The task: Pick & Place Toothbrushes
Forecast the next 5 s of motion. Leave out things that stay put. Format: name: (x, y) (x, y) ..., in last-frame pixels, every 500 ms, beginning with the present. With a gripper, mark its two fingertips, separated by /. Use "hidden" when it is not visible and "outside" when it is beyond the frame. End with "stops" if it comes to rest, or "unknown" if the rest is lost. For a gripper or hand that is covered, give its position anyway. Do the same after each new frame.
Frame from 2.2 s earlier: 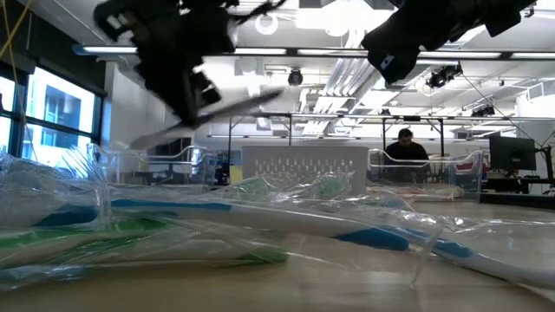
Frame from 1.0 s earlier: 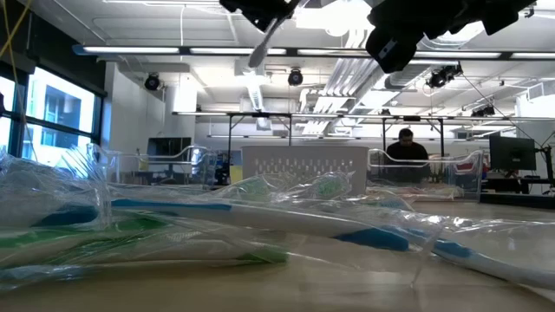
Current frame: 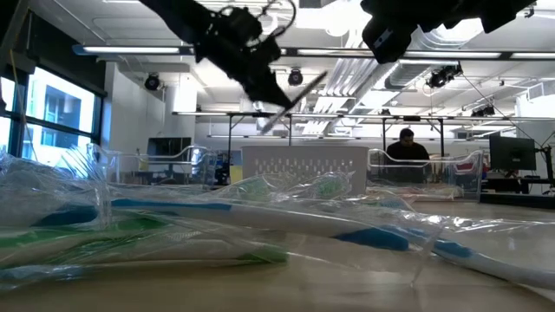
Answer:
wrapped white toothbrush: (294, 103) (289, 149) (280, 155) hidden hidden hidden hidden hidden hidden hidden hidden
robot's left gripper: (289, 107)/(289, 107) (284, 153)/(284, 152) (275, 158)/(275, 158) (277, 155)/(282, 154) (285, 148)/(290, 146) (298, 101)/(301, 102) (287, 56)/(287, 57) (258, 33)/(255, 35) (215, 21)/(210, 25) (194, 28)/(190, 31) (193, 27)/(186, 29)
robot's right gripper: (368, 5)/(366, 7) (363, 11)/(362, 13) (363, 11)/(362, 13) (364, 11)/(362, 13) (364, 11)/(362, 13) (363, 10)/(362, 12) (363, 10)/(361, 12) (354, 4)/(353, 6) outside (385, 2)/(385, 3) (384, 27)/(384, 27)

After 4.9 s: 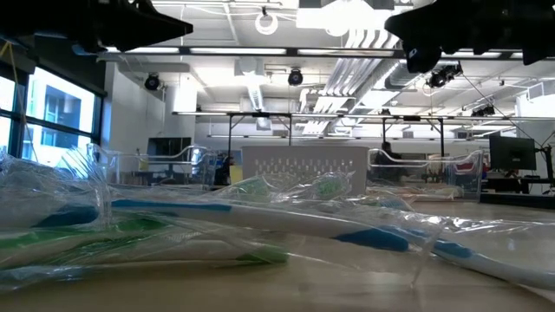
wrapped blue and white toothbrush: (283, 198) (283, 198) (283, 198) (283, 198) (283, 198) (283, 198) (283, 198) (283, 198) (280, 189) (271, 159) (224, 120)
wrapped green and white toothbrush: (347, 201) (347, 201) (347, 201) (347, 201) (347, 201) (347, 201) (347, 201) (347, 201) (358, 202) (370, 203) (371, 204)
robot's left gripper: (193, 27)/(186, 29) (192, 28)/(184, 27) (192, 21)/(180, 13) (208, 100)/(195, 99) (206, 145)/(193, 147) (206, 146)/(194, 146) (217, 192)/(208, 196) (223, 210)/(216, 214) (217, 214)/(215, 215) (221, 163)/(220, 163) (181, 92)/(181, 92)
robot's right gripper: (386, 24)/(386, 24) (388, 23)/(388, 24) (388, 23)/(388, 24) (384, 34)/(383, 34) (384, 35)/(384, 35) (384, 38)/(384, 38) (382, 49)/(382, 49) (383, 51)/(383, 52) stops

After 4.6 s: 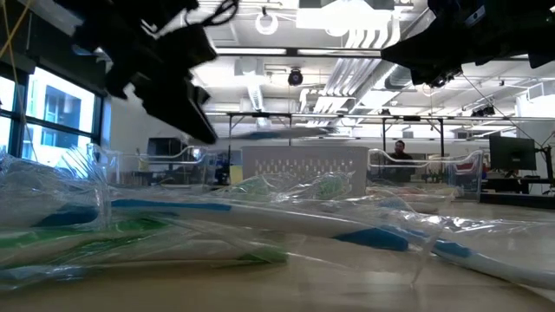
wrapped blue and white toothbrush: (264, 135) (209, 115) (158, 97) (155, 123) (166, 142) (173, 161) (174, 172) (171, 183) (169, 188) stops
robot's left gripper: (213, 142)/(212, 142) (165, 92)/(165, 92) (127, 89)/(127, 89) (129, 112)/(129, 112) (140, 138)/(140, 138) (148, 147)/(149, 147) (148, 161)/(150, 161) (152, 161)/(158, 159) (154, 160)/(160, 159) (189, 124)/(193, 125) (243, 73)/(243, 77)

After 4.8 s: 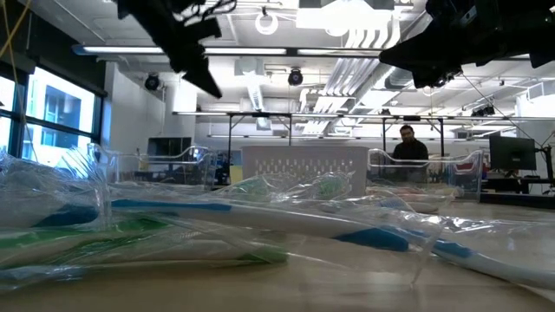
robot's left gripper: (219, 95)/(220, 97) (248, 71)/(247, 76) (245, 46)/(238, 55) (241, 36)/(234, 45) (235, 54)/(227, 59) (233, 62)/(224, 66) (235, 56)/(227, 60) (232, 64)/(224, 66) (235, 58)/(229, 57) stops
robot's right gripper: (381, 57)/(381, 57) (382, 57)/(382, 58) (382, 58)/(382, 58) (382, 61)/(382, 62) (382, 58)/(382, 58) (387, 56)/(386, 57) (389, 73)/(388, 73) (388, 74)/(388, 75) (392, 72)/(392, 72) (400, 130)/(399, 131) (411, 182)/(408, 182)

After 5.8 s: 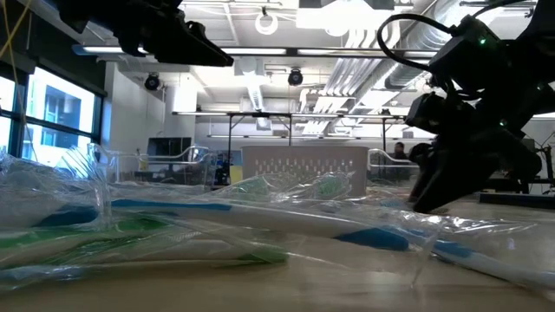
wrapped green and white toothbrush: (377, 205) (382, 204) (375, 185) (353, 130) (328, 67) (313, 97) (315, 120) (310, 144) hidden hidden hidden
robot's left gripper: (233, 62)/(226, 62) (233, 62)/(226, 62) (234, 59)/(228, 59) (236, 56)/(231, 56) (241, 43)/(238, 44) (241, 44)/(238, 44) (240, 45)/(237, 45) (240, 46)/(237, 47) (238, 53)/(234, 54) stops
robot's right gripper: (415, 209)/(410, 207) (415, 209)/(413, 209) (412, 200)/(411, 200) (391, 129)/(390, 130) (353, 61)/(352, 62) (343, 94)/(344, 95) (339, 119)/(340, 119) (322, 123)/(323, 124) (324, 144)/(324, 145) (319, 140)/(324, 143) (341, 79)/(340, 82)

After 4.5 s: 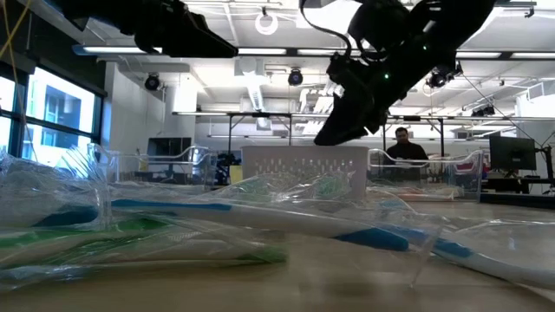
robot's left gripper: (238, 53)/(234, 54) (238, 53)/(234, 54) (237, 54)/(233, 56) (236, 56)/(231, 54) (231, 60)/(223, 57) (234, 52)/(227, 48) (262, 79)/(253, 79) (262, 139)/(254, 139) (259, 190)/(252, 196) (261, 217)/(258, 223) (264, 219)/(263, 220)
robot's right gripper: (319, 140)/(324, 143) (341, 79)/(340, 82) (369, 68)/(368, 68) (393, 35)/(393, 35) (395, 38)/(395, 38) (395, 41)/(395, 41) (396, 52)/(395, 53) (397, 60)/(397, 60) stops

